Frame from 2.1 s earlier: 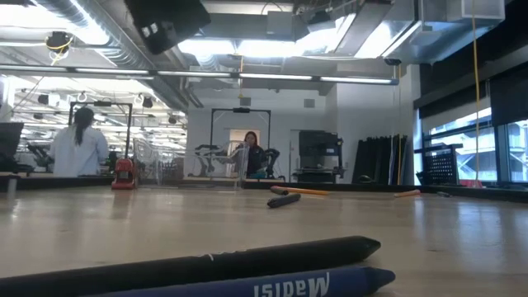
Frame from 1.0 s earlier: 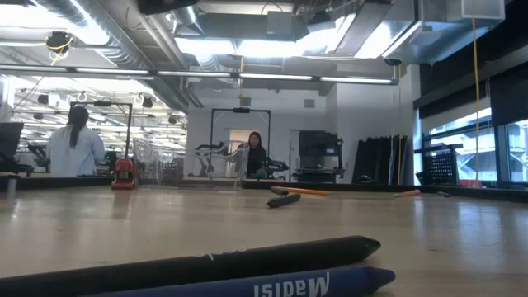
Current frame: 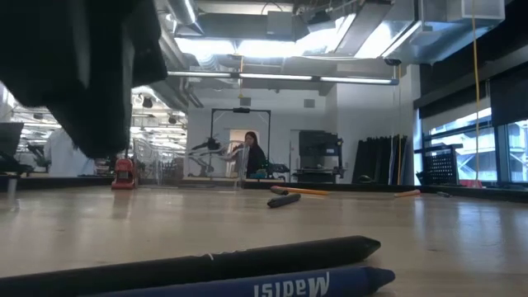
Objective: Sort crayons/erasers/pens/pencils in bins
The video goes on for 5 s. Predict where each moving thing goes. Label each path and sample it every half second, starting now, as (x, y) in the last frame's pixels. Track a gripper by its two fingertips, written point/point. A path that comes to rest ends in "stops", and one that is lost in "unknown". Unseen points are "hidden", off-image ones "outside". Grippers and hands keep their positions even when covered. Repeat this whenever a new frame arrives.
black pen with white logo: (180, 267) (180, 267) (180, 267) (181, 267) (182, 267) (185, 266) (188, 266) (187, 265) (174, 257) (169, 254) (169, 254)
robot's left gripper: (121, 121)/(84, 67) (98, 206)/(46, 186) (123, 211)/(88, 199) (121, 210)/(88, 200) (109, 227)/(70, 224) (103, 271)/(60, 287) outside outside (129, 207)/(129, 207) (122, 207)/(122, 206) (124, 151)/(124, 150)

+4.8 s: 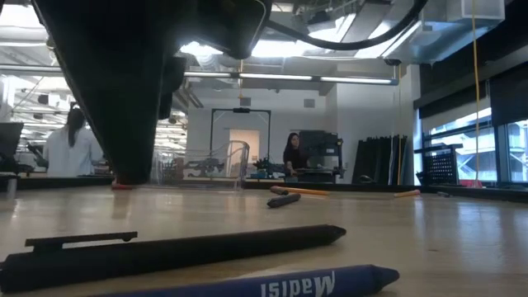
black pen with white logo: (169, 254) (169, 254) (169, 254) (169, 254) (169, 254) (166, 252) (163, 251) (160, 250) (157, 248) (166, 249) (179, 253)
robot's left gripper: (142, 160)/(142, 160) (126, 155)/(126, 140) (124, 159)/(106, 138) (116, 181)/(101, 168) (166, 207)/(163, 195) (163, 209)/(160, 200) (116, 180)/(106, 168) (112, 220)/(100, 221) (93, 243)/(75, 250) (81, 256)/(71, 261) (117, 244)/(116, 244)

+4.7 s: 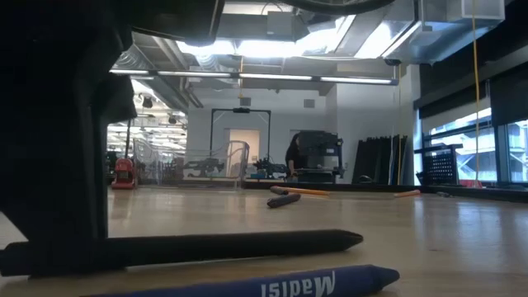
black pen with white logo: (172, 249) (183, 256) (195, 262) (206, 269) (206, 269) (206, 269) (206, 269) (206, 269) (232, 263) (237, 260) (237, 258)
robot's left gripper: (84, 259)/(83, 260) (144, 211)/(144, 211) (184, 120)/(184, 119) (171, 123)/(173, 112) (123, 134)/(104, 108) (116, 236)/(97, 236) (127, 256)/(109, 260) (113, 284)/(94, 295) (125, 286)/(115, 295) (122, 283)/(113, 289) (118, 284)/(117, 285)

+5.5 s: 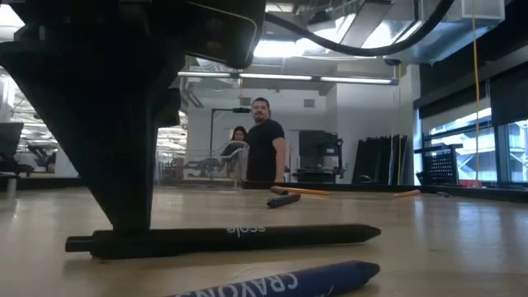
black pen with white logo: (223, 239) (219, 232) (219, 231) (219, 230) (219, 230) (221, 231) (223, 231) (227, 234) (226, 236) (206, 230) (219, 205)
robot's left gripper: (139, 218)/(139, 218) (167, 166)/(167, 166) (169, 156)/(169, 153) (176, 165)/(176, 155) (169, 179)/(163, 176) (174, 219)/(169, 222) (172, 234)/(167, 240) (167, 235)/(167, 236) (166, 232)/(166, 232) (152, 210)/(152, 210) (174, 183)/(174, 183)

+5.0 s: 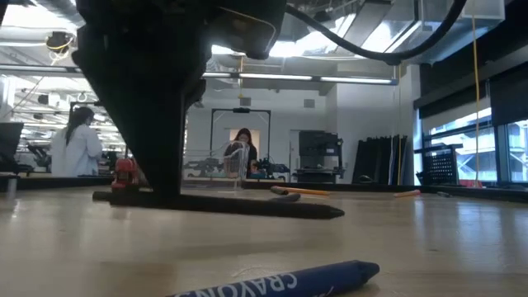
black pen with white logo: (219, 205) (225, 144) (179, 68) hidden hidden hidden hidden hidden hidden hidden hidden
robot's left gripper: (174, 183)/(174, 183) (183, 122)/(183, 122) (140, 49)/(140, 49) outside outside outside outside outside outside outside outside

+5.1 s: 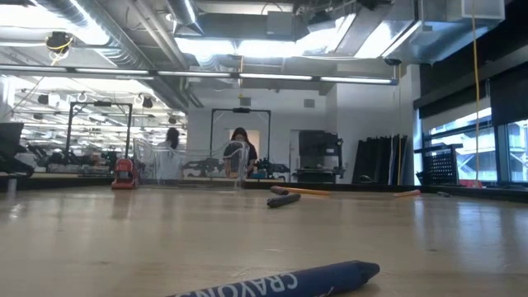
dark crayon: (279, 200) (279, 200) (279, 200) (279, 200) (279, 200) (279, 200) (279, 200) (279, 200) (277, 200) (266, 200) (266, 200)
robot's left gripper: outside outside (143, 31)/(150, 29) (172, 55)/(178, 53) (223, 111)/(229, 109) (261, 175)/(268, 173) (270, 183)/(278, 182) (277, 190)/(285, 188) (275, 194)/(283, 193) (278, 203)/(286, 202) (280, 203)/(281, 203)
robot's right gripper: outside/(336, 3) (346, 77)/(348, 83) (324, 58)/(319, 64) (292, 50)/(288, 56) outside outside outside stops

